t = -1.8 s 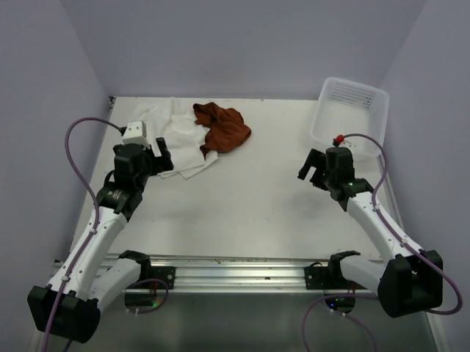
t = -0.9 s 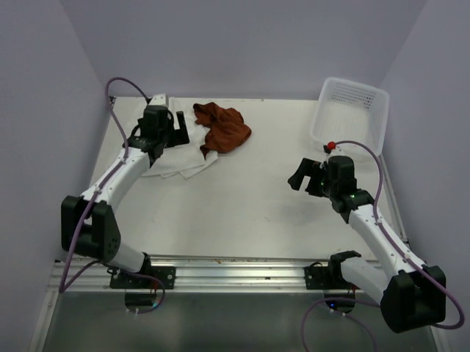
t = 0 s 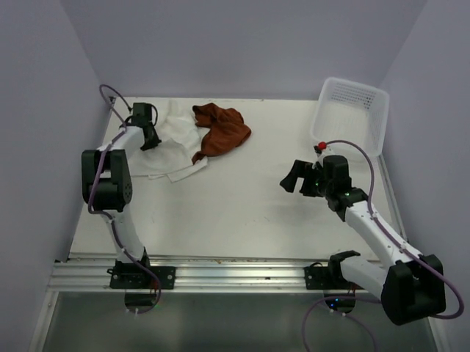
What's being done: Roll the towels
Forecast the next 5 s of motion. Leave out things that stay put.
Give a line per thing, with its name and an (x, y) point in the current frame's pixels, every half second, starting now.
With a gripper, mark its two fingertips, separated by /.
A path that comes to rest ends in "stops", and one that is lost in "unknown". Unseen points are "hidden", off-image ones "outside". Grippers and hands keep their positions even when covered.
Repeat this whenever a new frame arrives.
white towel: (167, 144) (159, 142) (167, 146) (175, 150) (176, 149) (172, 144) (156, 146) (150, 154) (149, 157) (177, 177) (217, 198)
rust-brown towel: (222, 130) (222, 130) (224, 124) (225, 118) (232, 113) stops
robot's left gripper: (152, 146)/(152, 146) (126, 111)/(126, 111) (137, 122)/(137, 122) (157, 125)/(157, 125) (164, 125)/(164, 125) (152, 92)/(152, 92) (128, 103)/(128, 103) (123, 116)/(123, 116) (123, 116)/(123, 116) (133, 125)/(133, 125) (181, 182)/(181, 182)
robot's right gripper: (281, 183)/(301, 186) (237, 171)/(254, 170) (217, 149)/(222, 149) (218, 129)/(226, 130) (223, 117)/(238, 117) (221, 136)/(230, 133) (184, 211)/(192, 206) (171, 204)/(179, 198) (176, 202)/(179, 200) (226, 198)/(226, 198) (295, 186)/(295, 186)

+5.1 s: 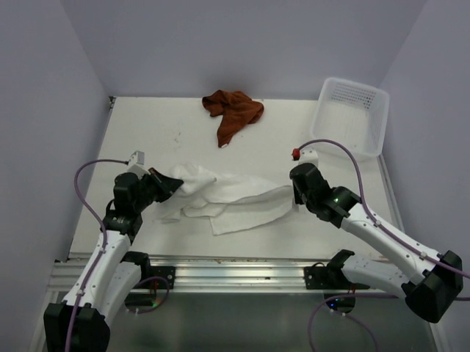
white towel: (223, 200) (229, 201) (231, 201) stops
robot's left gripper: (181, 181)/(181, 181) (164, 171)/(178, 165) (232, 200)/(239, 203) (225, 183)/(241, 187) (209, 176)/(225, 179) (213, 183)/(223, 185) (216, 187)/(225, 191) (217, 188)/(223, 190) (211, 185)/(211, 185) (215, 183)/(223, 185) (218, 187)/(220, 188)

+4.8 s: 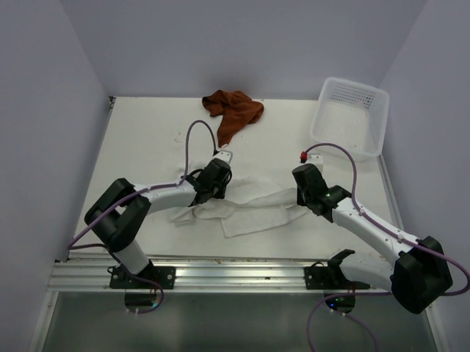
white towel: (234, 201) (233, 202) (232, 203) (231, 201) (235, 193) (239, 183) (242, 178) (241, 180) (241, 180) (241, 180) (237, 176)
robot's left gripper: (215, 187)/(222, 189) (218, 187)/(218, 187) (200, 163)/(200, 163) (188, 167)/(188, 167) (144, 115)/(144, 115) (113, 119)/(113, 119) (147, 158)/(158, 151) (152, 165)/(161, 159) (155, 161)/(161, 157) (160, 158)/(160, 158) (154, 148)/(154, 148)
robot's right gripper: (304, 195)/(304, 195) (304, 195)/(304, 195) (304, 189)/(304, 189) (305, 186)/(306, 186) (312, 134)/(312, 134) (321, 117)/(321, 117) (313, 146)/(313, 146) (305, 151)/(305, 151) (306, 152)/(306, 152) (307, 153)/(307, 153) (309, 143)/(309, 143)

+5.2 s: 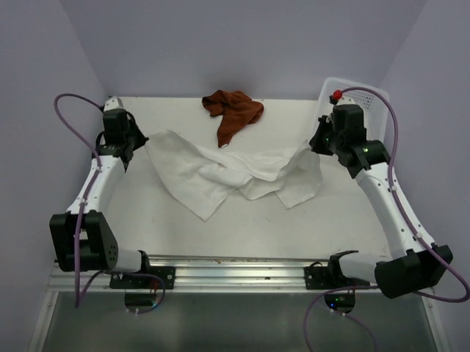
white towel: (233, 173) (217, 172) (209, 177) (215, 186) (210, 185) (214, 181) (218, 177) (221, 185) (223, 196) (223, 201) (224, 201)
robot's left gripper: (142, 136)/(142, 136) (119, 126)/(119, 126) (91, 125)/(91, 125) (70, 123)/(70, 123) (73, 122)/(73, 122) (102, 115)/(102, 115) (107, 118)/(107, 118) (104, 144)/(104, 144) (99, 166)/(99, 166) (103, 176)/(103, 176) (103, 178)/(103, 178)
robot's right gripper: (313, 142)/(313, 142) (322, 135)/(322, 135) (335, 147)/(335, 147) (356, 149)/(356, 149) (344, 148)/(344, 148) (320, 126)/(320, 126) (317, 120)/(317, 120) (328, 144)/(328, 144) (334, 172)/(335, 172) (331, 189)/(332, 190) (334, 200)/(334, 200)

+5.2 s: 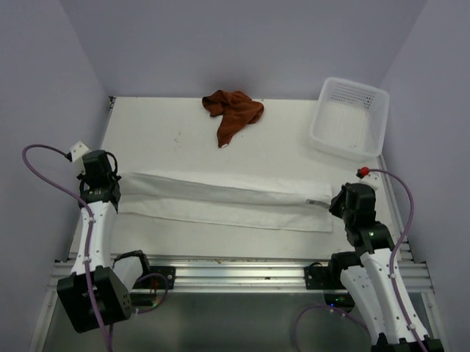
white towel: (224, 201) (224, 200) (223, 201) (223, 201) (223, 201) (223, 201) (228, 200) (242, 197) (256, 195) (251, 194) (235, 192)
robot's left gripper: (103, 179)/(103, 179) (99, 176)/(106, 171) (109, 172)/(120, 164) (130, 167)/(146, 157) (147, 162)/(165, 155) (146, 161)/(166, 154) (145, 160)/(166, 153) (145, 160)/(166, 153) (150, 161)/(171, 155) (145, 161)/(167, 154) (128, 161)/(152, 151)
robot's right gripper: (334, 199)/(335, 200) (330, 198)/(337, 202) (316, 199)/(325, 202) (320, 199)/(336, 208) (323, 198)/(335, 206) (322, 204)/(332, 210) (325, 206)/(326, 206) (348, 189)/(348, 189) (371, 179)/(371, 179) (340, 155)/(340, 155) (270, 147)/(270, 147)

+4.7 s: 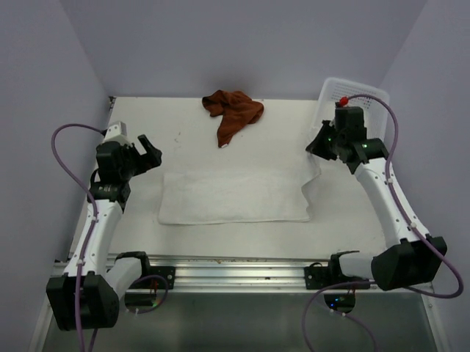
white towel: (241, 194) (229, 190) (220, 191) (216, 192) (211, 193) (211, 192) (212, 191) (212, 192) (210, 195) stops
robot's left gripper: (136, 160)/(159, 152) (125, 162)/(149, 152) stops
robot's right gripper: (309, 149)/(309, 149) (241, 148)/(242, 148) (202, 154)/(202, 154) (190, 167)/(190, 167) (181, 165)/(181, 165) (192, 162)/(193, 162) (203, 155)/(203, 155) (196, 160)/(196, 159) (184, 172)/(184, 172) (176, 179)/(177, 179) (168, 182)/(168, 182)

